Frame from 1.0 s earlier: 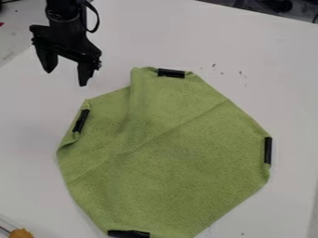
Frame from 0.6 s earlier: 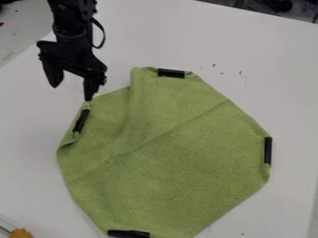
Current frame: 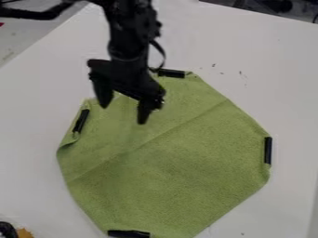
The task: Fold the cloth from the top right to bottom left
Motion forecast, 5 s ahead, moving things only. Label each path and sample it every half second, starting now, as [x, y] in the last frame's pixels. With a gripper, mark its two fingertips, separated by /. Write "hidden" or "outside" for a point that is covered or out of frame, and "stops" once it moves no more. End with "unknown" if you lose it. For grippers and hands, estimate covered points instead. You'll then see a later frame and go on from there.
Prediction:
green cloth with black taped corners: [162, 155] [162, 155] [162, 155] [162, 155] [162, 155] [162, 154] [164, 154] [167, 149] [148, 144] [136, 136] [133, 134]
black robot gripper: [104, 108]/[141, 124] [168, 121]/[206, 139] [218, 135]/[258, 154] [245, 146]/[280, 162] [257, 154]/[282, 166] [266, 161]/[282, 168] [268, 160]/[275, 163] [268, 131]/[275, 133] [205, 97]/[212, 98] [149, 96]/[155, 97] [126, 99]/[139, 100]

